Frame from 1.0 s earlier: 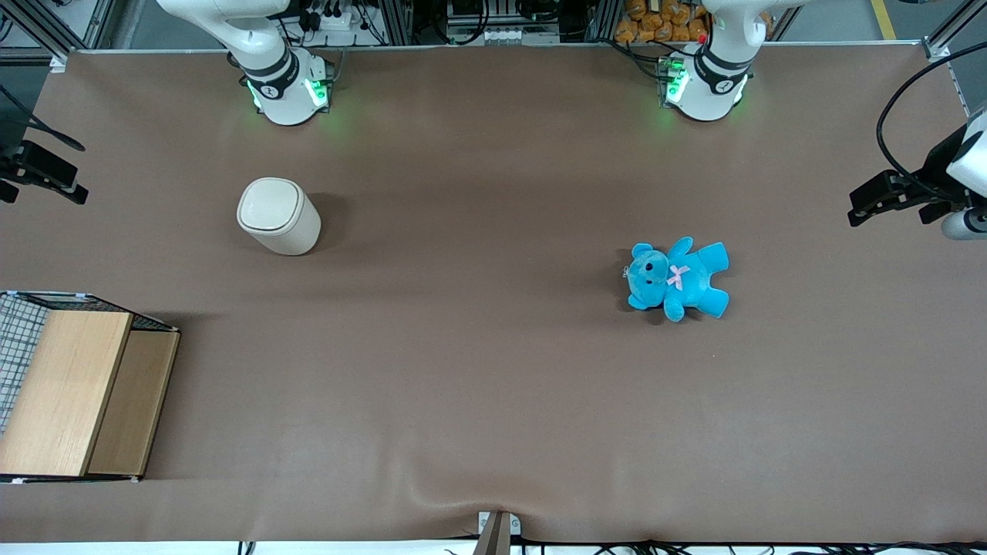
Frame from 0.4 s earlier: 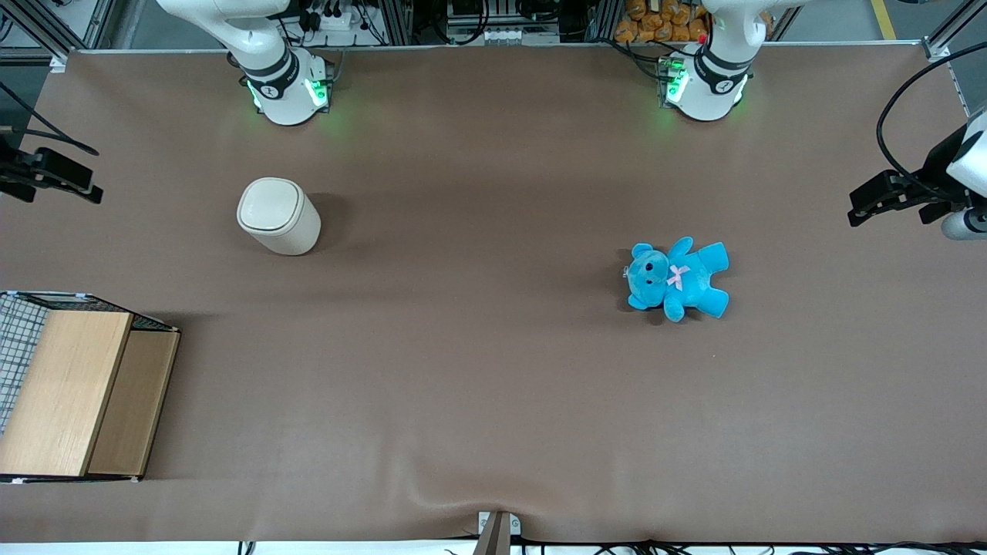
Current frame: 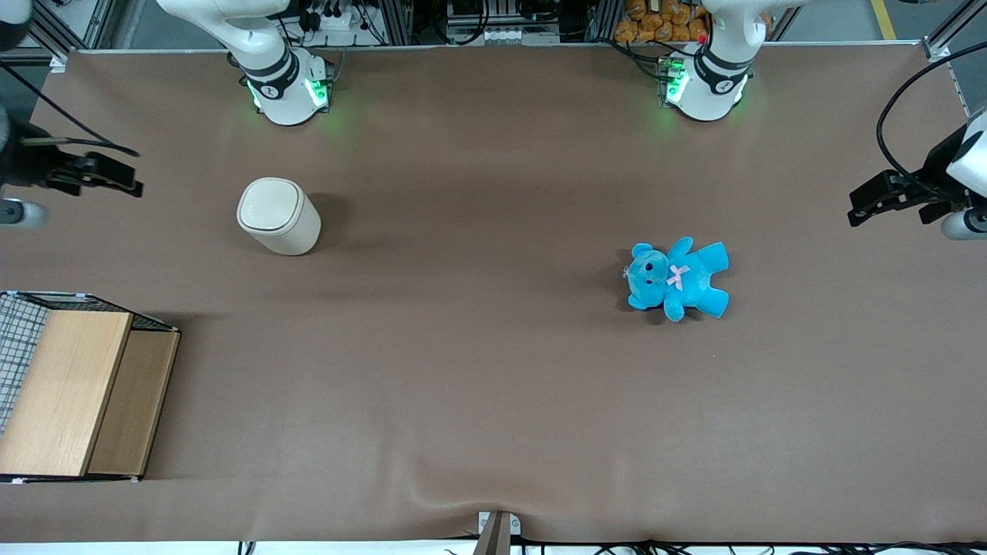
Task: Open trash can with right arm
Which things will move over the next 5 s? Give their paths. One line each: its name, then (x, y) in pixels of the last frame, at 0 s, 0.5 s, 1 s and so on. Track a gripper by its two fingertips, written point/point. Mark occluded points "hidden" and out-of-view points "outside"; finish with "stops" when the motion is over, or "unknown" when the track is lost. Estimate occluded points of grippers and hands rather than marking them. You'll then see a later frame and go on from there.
left gripper: (140, 196)/(142, 185) (163, 194)/(164, 184) (193, 185)/(193, 176) (214, 181)/(215, 171) (231, 191)/(233, 181) (241, 198)/(244, 189) (246, 201)/(248, 192) (251, 203)/(253, 194) (252, 201)/(254, 192) (251, 197)/(253, 189) (243, 192)/(246, 184)

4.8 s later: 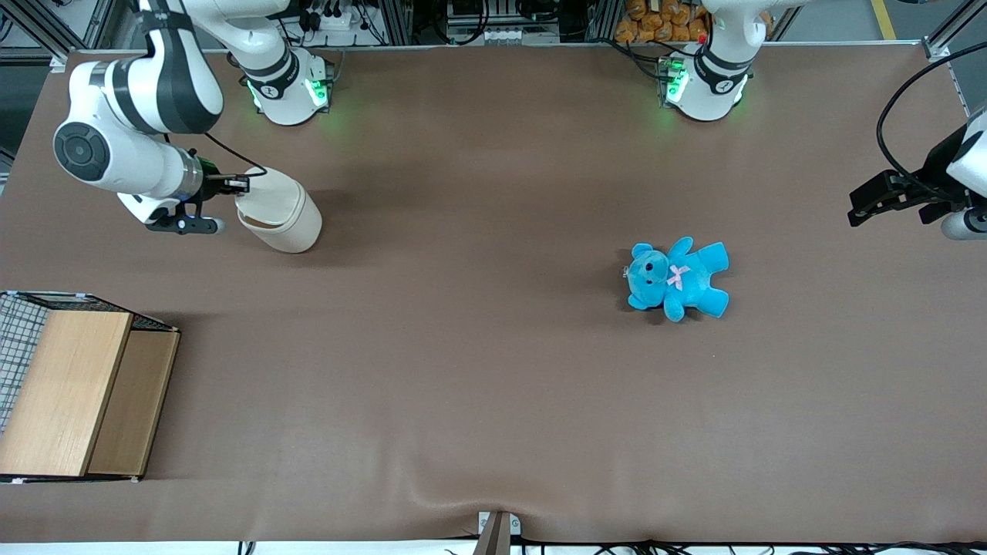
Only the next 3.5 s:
left gripper: (247, 193)/(250, 185) (238, 191)/(241, 182) (205, 195)/(208, 184) (151, 201)/(154, 189) (116, 202)/(119, 190) (105, 201)/(108, 189) stops

